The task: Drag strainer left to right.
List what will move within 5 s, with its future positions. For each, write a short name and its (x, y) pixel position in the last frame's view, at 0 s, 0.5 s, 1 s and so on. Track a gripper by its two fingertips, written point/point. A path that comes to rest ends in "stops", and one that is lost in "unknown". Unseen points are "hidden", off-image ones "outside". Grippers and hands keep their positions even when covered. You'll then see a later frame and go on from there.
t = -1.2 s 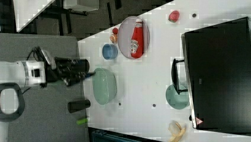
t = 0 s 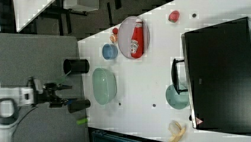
green oval strainer: (104, 86) (104, 86) (105, 87) (105, 87) (106, 87) (110, 86) (117, 84) (126, 84) (136, 82) (144, 80) (147, 80)
black robot gripper: (72, 87)/(77, 99) (86, 84)/(89, 97) (95, 83)/(98, 96) (102, 82)/(105, 96) (109, 82)/(111, 95) (115, 80)/(117, 94) (122, 77)/(124, 93) (133, 76)/(135, 93) (144, 74)/(146, 92) (154, 72)/(155, 90) (151, 69)/(153, 88)

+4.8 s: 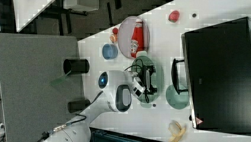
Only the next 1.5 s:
black robot gripper: (156, 71)/(158, 89) (143, 67)/(146, 85) (129, 63)/(134, 81) (87, 68)/(96, 88)

